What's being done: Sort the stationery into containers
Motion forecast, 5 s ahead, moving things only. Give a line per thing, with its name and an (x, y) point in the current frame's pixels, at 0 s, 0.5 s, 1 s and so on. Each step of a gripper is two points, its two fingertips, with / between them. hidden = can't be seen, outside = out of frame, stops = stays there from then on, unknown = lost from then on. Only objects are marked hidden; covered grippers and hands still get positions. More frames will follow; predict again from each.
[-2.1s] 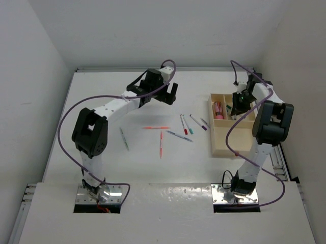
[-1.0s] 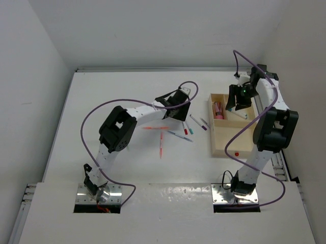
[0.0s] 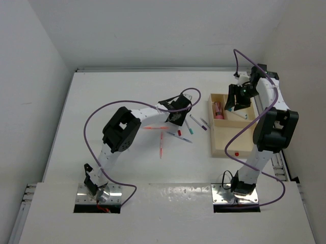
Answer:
red-capped marker: (179, 126) (177, 126) (183, 117) (192, 125) (193, 127) (207, 109) (244, 92) (237, 104) (229, 113) stops
teal-capped marker: (188, 125) (188, 125) (188, 125) (188, 125) hidden (188, 125) (188, 125) (188, 125) (188, 125) (193, 123) (197, 122)
blue pen: (179, 137) (175, 148) (172, 157) (169, 167) (166, 176) stops
robot's left gripper: (175, 121)/(180, 123) (178, 124)/(180, 125) (185, 113)/(186, 113) (195, 121)/(195, 121) (195, 123)/(196, 123) (180, 108)/(189, 104) (167, 101)/(180, 105) (163, 103)/(177, 110) (172, 114)/(185, 119) (182, 118)/(190, 121) (181, 122)/(188, 124)
robot's right gripper: (225, 109)/(233, 110) (223, 108)/(231, 108) (210, 129)/(214, 118) (191, 136)/(191, 122) (186, 133)/(185, 127) (196, 112)/(196, 110) (241, 86)/(242, 85) (233, 103)/(234, 103) (227, 106)/(236, 108) (232, 97)/(242, 99) (231, 98)/(241, 99)

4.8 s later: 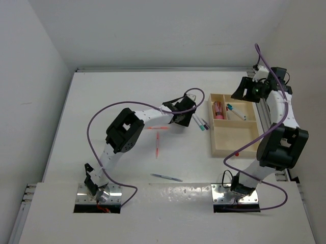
teal-capped marker: (197, 122) (197, 122) (197, 122) (197, 122) (197, 122) (198, 122) (198, 122) (197, 125) (194, 131) (190, 134) (192, 116)
robot's left gripper: (180, 121)/(187, 123) (182, 121)/(193, 126) (184, 103)/(187, 114) (189, 105)/(187, 116) (192, 104)/(191, 115) (192, 114)/(191, 124) (191, 118)/(191, 127) (195, 124)/(195, 130) (189, 130)/(189, 132) (183, 138)/(184, 139) (187, 110)/(188, 111)
robot's right gripper: (232, 97)/(242, 98) (231, 99)/(240, 101) (230, 101)/(239, 102) (231, 103)/(240, 104) (232, 105)/(241, 106) (231, 105)/(241, 106) (232, 105)/(241, 107) (232, 106)/(242, 107) (232, 108)/(241, 109) (226, 107)/(234, 109) (207, 102)/(215, 104)

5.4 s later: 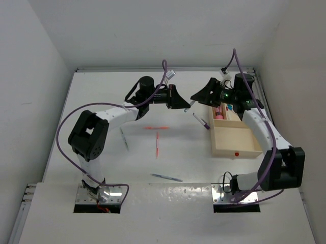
teal-capped marker: (192, 104) (212, 102) (241, 103) (240, 110) (235, 112) stops
purple-capped marker: (201, 121) (201, 121) (201, 121) (201, 121) (201, 121) (201, 123) (202, 129) (201, 132) (198, 135) (189, 135) (185, 117)
robot's left gripper: (190, 105)/(191, 106) (186, 101)/(193, 105) (181, 93)/(190, 104) (189, 100)/(189, 115) (199, 103)/(200, 116) (195, 112)/(198, 122) (194, 122)/(195, 129) (195, 128)/(195, 135) (197, 136)/(197, 138) (184, 142)/(184, 144) (186, 114)/(187, 115)
robot's right gripper: (192, 97)/(199, 101) (209, 91)/(210, 91) (239, 103)/(240, 103) (238, 105)/(239, 105) (231, 109)/(241, 109) (231, 100)/(240, 100) (231, 99)/(240, 100) (231, 100)/(240, 101) (232, 100)/(242, 100) (231, 100)/(240, 101) (214, 98)/(222, 99)

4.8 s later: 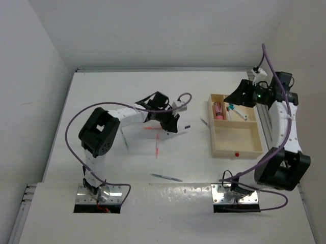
purple-capped marker: (179, 130) (193, 103) (197, 99) (222, 101) (242, 108) (239, 111) (236, 113) (233, 114) hidden hidden hidden
robot's left gripper: (177, 131)/(178, 132) (191, 104)/(192, 104) (191, 101)/(191, 101) (168, 94)/(177, 101) (160, 100)/(170, 108) (159, 100)/(169, 109) (154, 96)/(165, 104) (152, 93)/(163, 101) stops
robot's right gripper: (225, 100)/(233, 101) (199, 97)/(207, 97) (190, 95)/(190, 95) (236, 85)/(238, 85) (239, 104)/(241, 104) (235, 109)/(243, 108) (225, 91)/(228, 89) (200, 107)/(203, 103) (200, 115)/(202, 110) (203, 119)/(205, 114) (204, 124)/(205, 119)

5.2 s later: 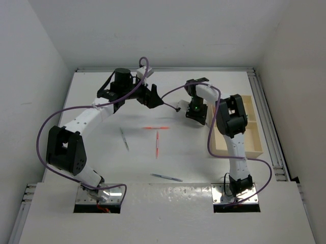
grey pen: (208, 126) (208, 127) (209, 130) (199, 131) (191, 136) (187, 142) (184, 147) (183, 150) (180, 157) (180, 156) (192, 150)
robot's left gripper: (153, 94)/(163, 102) (153, 93)/(164, 101) (153, 93)/(164, 101) (154, 93)/(164, 100) (152, 94)/(162, 101) (128, 81)/(140, 85) (99, 76)/(113, 78) (97, 84)/(111, 86) (97, 85)/(111, 87) (96, 84)/(110, 86) (102, 84)/(116, 87)
robot's right gripper: (204, 124)/(205, 120) (204, 125)/(204, 123) (202, 127)/(202, 127) (185, 124)/(186, 124) (187, 132)/(190, 126) (189, 141)/(192, 134) (184, 143)/(187, 138) (182, 144)/(185, 138) (180, 157)/(183, 151) (178, 155)/(179, 151) (187, 148)/(188, 147)

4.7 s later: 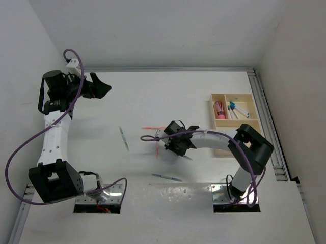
blue pen: (167, 177) (167, 177) (167, 177) (167, 177) (167, 177) hidden hidden (167, 144) (173, 106) (175, 101) (175, 101)
grey pen: (180, 155) (200, 148) (219, 141) (230, 137) stops
robot's left gripper: (96, 84)/(110, 86) (114, 84)/(127, 90) (142, 106)/(149, 121) (157, 150)/(155, 164) (170, 168)/(167, 177) (169, 175)/(166, 183) (169, 177)/(169, 178) (168, 136)/(168, 136) (175, 102)/(175, 102) (176, 98)/(176, 99) (176, 98)/(176, 98)
robot's right gripper: (178, 153)/(179, 152) (196, 130)/(196, 129) (231, 134)/(231, 134) (232, 136)/(234, 127) (224, 124)/(230, 116) (222, 125)/(228, 118) (222, 126)/(228, 120) (217, 123)/(224, 120) (195, 95)/(199, 94) (182, 87)/(185, 88) (178, 86)/(180, 87)

